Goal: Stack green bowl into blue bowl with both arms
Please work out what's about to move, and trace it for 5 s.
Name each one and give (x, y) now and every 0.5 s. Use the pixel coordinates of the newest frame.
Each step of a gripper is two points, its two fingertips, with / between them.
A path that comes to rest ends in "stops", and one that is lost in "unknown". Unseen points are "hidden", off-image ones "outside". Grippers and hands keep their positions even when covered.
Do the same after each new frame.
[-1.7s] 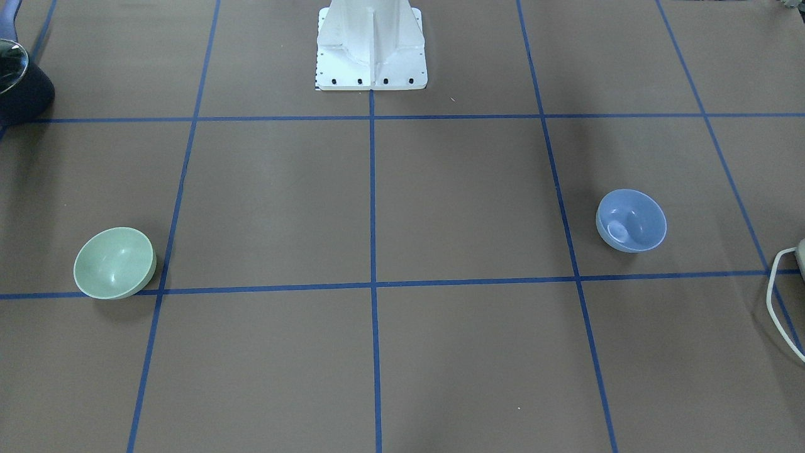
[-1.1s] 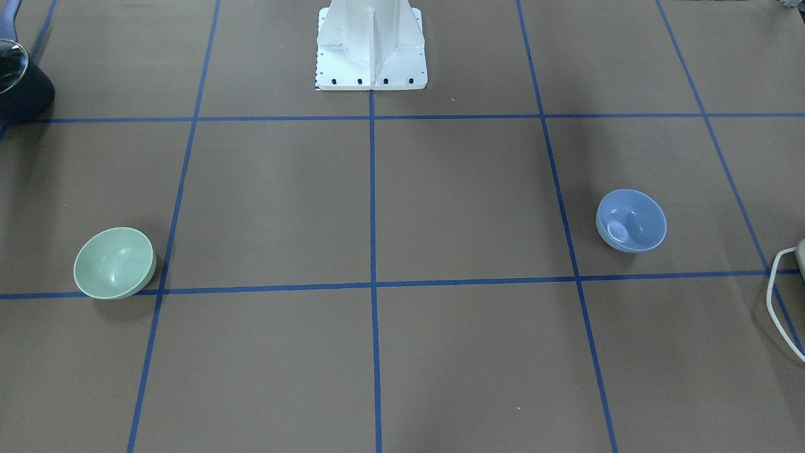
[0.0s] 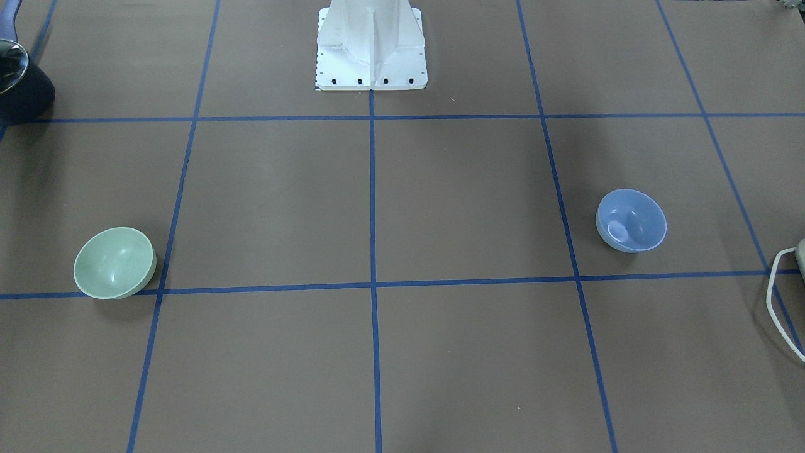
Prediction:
blue bowl: (631, 220) (631, 220) (631, 220) (631, 220) (631, 220) (617, 221) (585, 223) (553, 226) (473, 221) (385, 215) (378, 212)
robot's left gripper: outside outside outside (778, 219)/(728, 208) (712, 238)/(667, 229) (681, 240)/(651, 232) (654, 232)/(652, 231) (616, 230)/(614, 230) (503, 225)/(501, 225) (415, 213)/(413, 213) (407, 210)/(405, 210)
robot's right gripper: outside outside outside (19, 248)/outside (31, 250)/outside stops

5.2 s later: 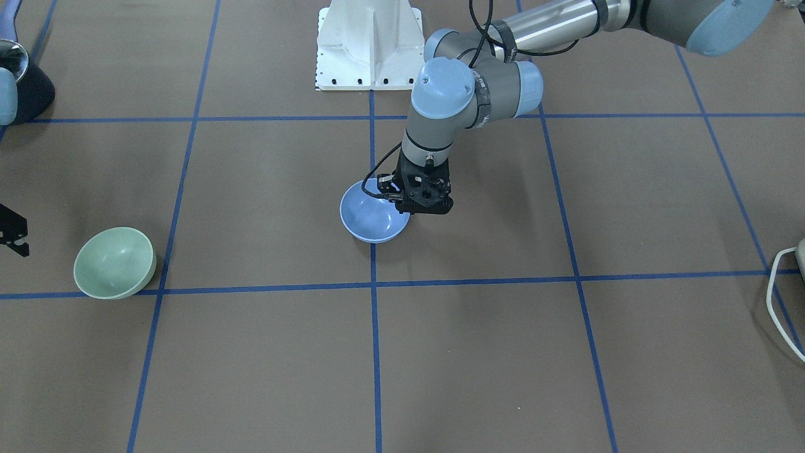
green bowl: (114, 263) (114, 263) (114, 263) (114, 263) (114, 263) (114, 263) (118, 261) (124, 259) (143, 257) (263, 233) (340, 212)
robot's left gripper: (407, 209)/(402, 209) (456, 212)/(415, 208) (613, 225)/(563, 216) outside/(758, 200) outside outside outside outside outside outside outside
robot's right gripper: (33, 250)/outside (33, 250)/outside (33, 248)/outside (32, 241)/outside (57, 237)/(2, 259) (96, 252)/(48, 274) (107, 257)/(67, 274) (98, 263)/(88, 268) (113, 266)/(111, 267) (225, 241)/(223, 242) (333, 206)/(331, 206)

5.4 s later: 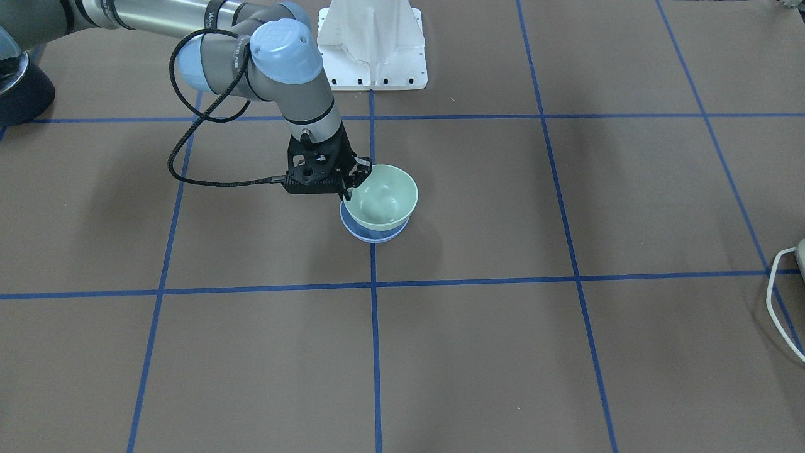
robot's right gripper: (351, 197)/(349, 197) (348, 198)/(346, 198) (346, 201)/(344, 201) (346, 202)/(344, 202) (346, 205)/(343, 205) (361, 205)/(328, 205) (331, 225)/(282, 228) (188, 269)/(132, 277) (15, 266)/outside outside outside

